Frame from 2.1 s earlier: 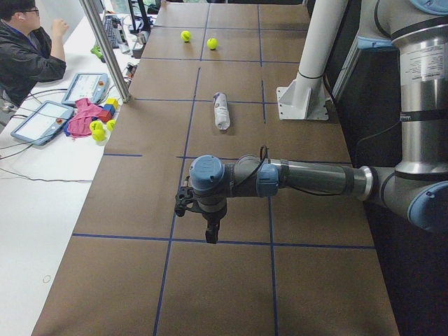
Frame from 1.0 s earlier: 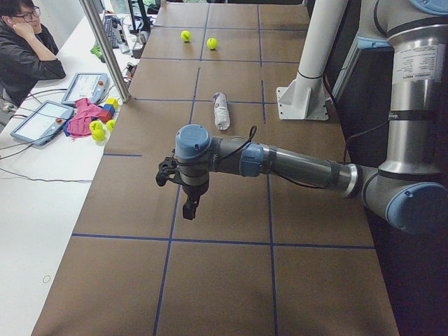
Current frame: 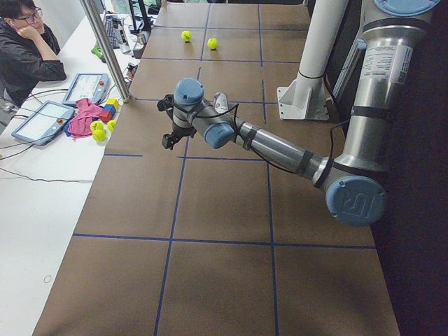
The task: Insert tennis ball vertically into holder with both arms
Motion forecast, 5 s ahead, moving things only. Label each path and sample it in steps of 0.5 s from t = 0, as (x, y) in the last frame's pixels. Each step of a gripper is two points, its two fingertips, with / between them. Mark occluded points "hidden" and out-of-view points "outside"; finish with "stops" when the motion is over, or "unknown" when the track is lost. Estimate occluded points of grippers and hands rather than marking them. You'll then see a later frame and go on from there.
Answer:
clear tennis ball can: (221, 111) (221, 111) (221, 111) (221, 111) (221, 111) (221, 111) (221, 111) (221, 111) (222, 110) (222, 107) (220, 86)
robot's left gripper: (172, 149)/(190, 138) (190, 111)/(208, 107) (204, 92)/(221, 90) (209, 85)/(225, 85) (212, 93)/(228, 94) (214, 99)/(229, 100) (213, 103)/(228, 104) (213, 106)/(228, 107) (214, 107)/(226, 108) (215, 103)/(225, 104) (213, 80)/(223, 80)

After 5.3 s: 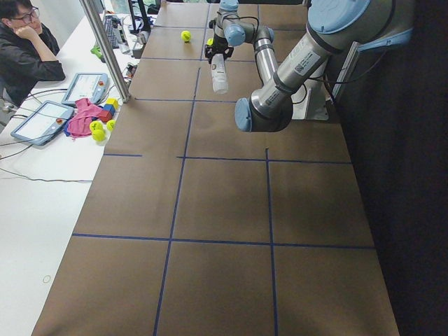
clear tennis ball can: (219, 74) (219, 71) (218, 69) (216, 71) (214, 75) (212, 80) (211, 83) stops
robot's left gripper: (211, 65)/(221, 64) (209, 52)/(220, 51) (211, 54)/(222, 53) (208, 55)/(219, 54) (208, 64)/(219, 62) (207, 72)/(218, 70) (205, 75)/(216, 72) stops
robot's right gripper: (234, 3)/outside (234, 3)/outside (234, 3)/outside (234, 3)/outside (234, 3)/outside (234, 3)/outside (234, 3)/outside (233, 3)/outside (230, 4)/outside (220, 16)/(218, 11) (215, 34)/(213, 27)

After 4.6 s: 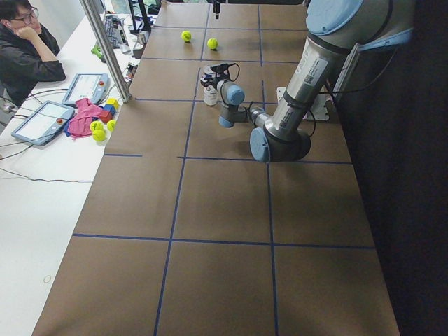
yellow tennis ball: (212, 43) (212, 43) (212, 43) (212, 43) (212, 42) (211, 41) (213, 41) (214, 43) (213, 49) (211, 56) (210, 60)
robot's right gripper: (218, 21)/(216, 15) (214, 36)/(212, 30) (214, 43)/(212, 36) (215, 49)/(212, 41) (214, 51)/(212, 46) (213, 49)/(211, 44) (211, 48)/(211, 44) (214, 50)/(216, 46) (216, 57)/(219, 53) (211, 65)/(214, 60) (208, 69)/(212, 63)

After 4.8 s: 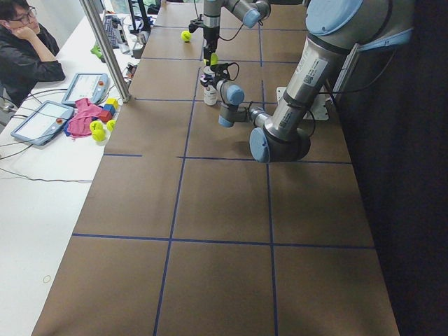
yellow tennis ball: (211, 60) (210, 61) (210, 82) (211, 98) stops
robot's right gripper: (208, 68)/(212, 62) (208, 70)/(212, 64) (207, 70)/(213, 62) (207, 70)/(212, 61) (202, 64)/(206, 56) (195, 50)/(196, 41) (195, 40)/(193, 32) (192, 41)/(189, 33) (190, 42)/(186, 33) stops

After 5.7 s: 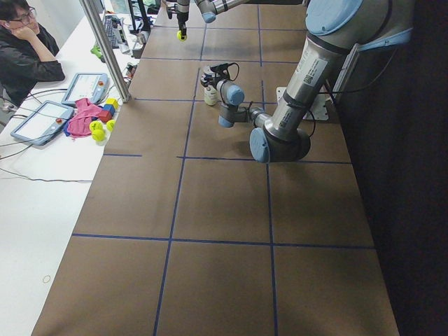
yellow tennis ball: (182, 35) (190, 33) (199, 34) (210, 45) (211, 60) (211, 75) (211, 87) stops
robot's left gripper: (204, 77)/(216, 74) (204, 77)/(216, 74) (204, 77)/(216, 74) (204, 77)/(216, 74) (204, 77)/(216, 74) (204, 77)/(216, 74) (204, 77)/(216, 74) (204, 77)/(216, 73) (202, 75)/(217, 70) (200, 66)/(215, 61) (192, 66)/(207, 61)
robot's right gripper: (184, 41)/(183, 36) (185, 36)/(185, 32) (200, 38)/(202, 34) (209, 50)/(213, 45) (208, 61)/(211, 55) (208, 65)/(212, 59) (207, 65)/(212, 56) (207, 63)/(211, 54) (206, 53)/(208, 45) (205, 44)/(205, 36) (205, 33)/(204, 25)

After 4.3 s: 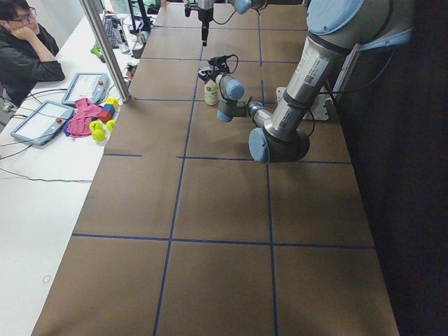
robot's left gripper: (201, 70)/(216, 65) (196, 64)/(211, 59) (186, 70)/(201, 65) (175, 89)/(190, 82) (156, 114)/(172, 104) (145, 150)/(158, 135) (145, 189)/(159, 171) (156, 225)/(167, 201) (190, 247)/(194, 221) (198, 254)/(202, 227) (200, 254)/(204, 228)
robot's right gripper: (205, 48)/(206, 40) (204, 39)/(204, 30) (208, 24)/(206, 17) (218, 8)/(214, 1) outside outside outside stops

